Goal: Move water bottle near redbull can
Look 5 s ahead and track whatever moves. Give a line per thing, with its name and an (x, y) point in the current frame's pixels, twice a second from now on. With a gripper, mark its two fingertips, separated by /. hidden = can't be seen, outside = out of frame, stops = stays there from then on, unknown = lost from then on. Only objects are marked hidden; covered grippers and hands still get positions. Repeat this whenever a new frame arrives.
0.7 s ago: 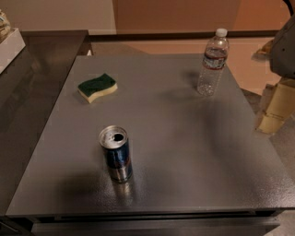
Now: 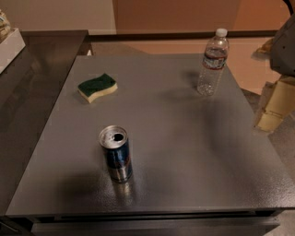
clear plastic water bottle: (213, 64) (213, 64) (213, 64) (213, 64) (213, 64) (213, 64) (213, 64) (213, 64) (213, 64) (212, 65) (206, 69)
robot gripper: (260, 132)/(254, 56) (250, 122)/(254, 55) (240, 111)/(254, 54) (232, 94)/(254, 47) (224, 81)/(249, 39) (216, 76)/(240, 40) (210, 72)/(230, 43) (206, 69)/(220, 47) (205, 65)/(215, 50) (205, 65)/(211, 53) (201, 71)/(208, 57)

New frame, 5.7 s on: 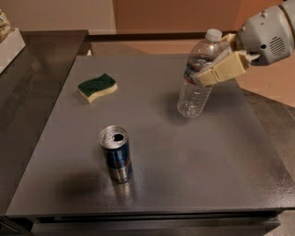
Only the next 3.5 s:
clear plastic water bottle: (200, 75) (184, 88) (169, 100) (155, 114) (147, 122) (145, 127) (144, 131) (143, 133)
robot gripper: (195, 79)/(203, 62) (181, 94)/(189, 72) (167, 108)/(174, 83) (152, 122)/(159, 96) (143, 130)/(150, 103) (141, 135)/(147, 109) (148, 151)/(143, 101) (156, 165)/(141, 91)

